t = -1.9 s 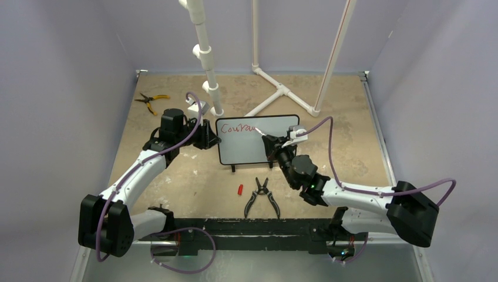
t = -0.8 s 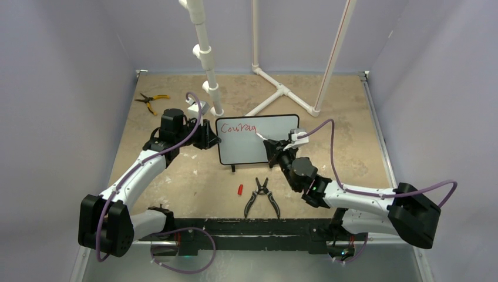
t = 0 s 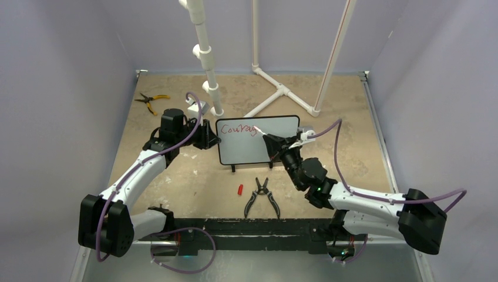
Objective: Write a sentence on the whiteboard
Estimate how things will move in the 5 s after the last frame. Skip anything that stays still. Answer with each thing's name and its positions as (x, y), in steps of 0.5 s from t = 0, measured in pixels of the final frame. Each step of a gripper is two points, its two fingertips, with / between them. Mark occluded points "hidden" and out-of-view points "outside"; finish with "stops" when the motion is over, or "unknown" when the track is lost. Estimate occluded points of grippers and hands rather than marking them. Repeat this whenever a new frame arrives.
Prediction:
white marker with red tip: (265, 135) (267, 136) (268, 136) (270, 137) (271, 136) (268, 137) (269, 139) (274, 138) (280, 137) stops
robot's right gripper: (265, 134)/(266, 134) (267, 135)/(267, 135) (268, 135)/(269, 135) (270, 136)/(271, 136) (271, 135)/(272, 135) (268, 135)/(269, 135) (268, 138)/(269, 137) (270, 138)/(271, 138) (276, 140)/(277, 140) (286, 133)/(287, 133) (282, 134)/(283, 134)

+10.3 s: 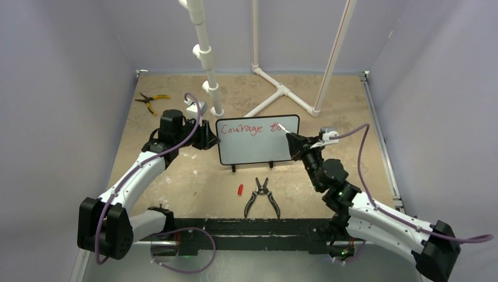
white marker with red tip: (289, 133) (259, 144) (241, 148) (238, 147) (238, 149) (239, 155) (240, 153) stops
robot's right gripper: (288, 133)/(289, 133) (256, 149)/(257, 148) (234, 147)/(235, 146) (236, 144)/(237, 144) (237, 146)/(238, 146) (237, 153)/(238, 153) (238, 151)/(239, 151) stops

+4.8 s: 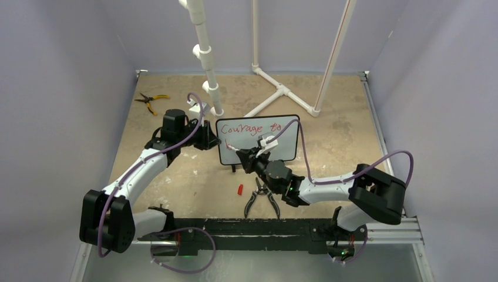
white marker with red tip: (240, 151) (244, 151) (245, 152) (248, 151) (245, 151) (244, 154) (246, 156) (249, 155) (255, 149) (257, 149) (257, 154)
robot's right gripper: (238, 150)/(239, 149) (242, 150)/(243, 149) (244, 151)/(245, 150) (248, 149)/(249, 149) (243, 149)/(244, 149) (243, 152)/(244, 152) (244, 154)/(245, 154) (248, 153)/(249, 153) (255, 147)/(256, 147) (257, 146)/(258, 146) (256, 153)/(257, 153)

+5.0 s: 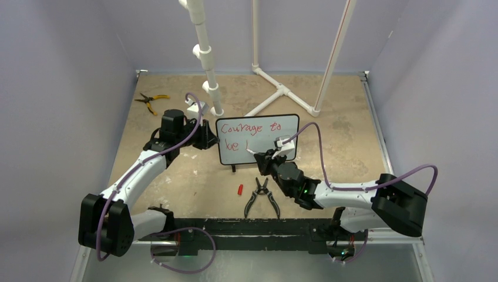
white marker with red tip: (257, 154) (258, 154) (261, 151) (260, 153) (262, 152) (264, 151) (264, 151) (264, 155) (266, 152) (266, 149) (269, 145)
robot's right gripper: (256, 153)/(257, 153) (257, 152)/(258, 152) (261, 150)/(262, 150) (259, 153)/(259, 153) (260, 150)/(261, 149) (265, 150)/(266, 149) (263, 150)/(264, 150) (264, 153)/(264, 153) (266, 151)/(267, 151) (265, 148)/(266, 148) (270, 143)/(271, 143)

